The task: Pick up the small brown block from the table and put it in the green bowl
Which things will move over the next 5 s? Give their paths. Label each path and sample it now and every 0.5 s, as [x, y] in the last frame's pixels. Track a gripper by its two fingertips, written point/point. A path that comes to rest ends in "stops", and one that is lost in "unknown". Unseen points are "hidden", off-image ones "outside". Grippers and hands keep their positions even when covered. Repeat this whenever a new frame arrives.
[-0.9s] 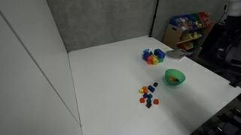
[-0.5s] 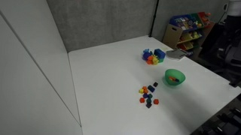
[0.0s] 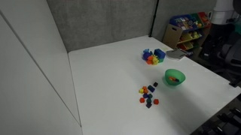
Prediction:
gripper: [219, 52]/[208, 59] [198, 61]/[188, 68] [180, 68]/[172, 74] [170, 75]/[162, 80] [163, 79]/[155, 84] [159, 80]/[152, 85] [156, 81]/[152, 83] [156, 80]/[152, 82] [160, 78]/[153, 83] [159, 81]/[154, 84] [158, 83]/[155, 85]

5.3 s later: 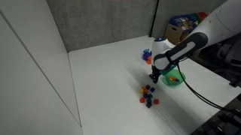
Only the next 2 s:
small brown block: [155, 81] [163, 79] [171, 77] [174, 77] [174, 77]
gripper: [157, 80]/[155, 81] [164, 71]/[162, 73] [181, 66]/[178, 69] [190, 61]/[181, 67] [195, 53]/[185, 58]

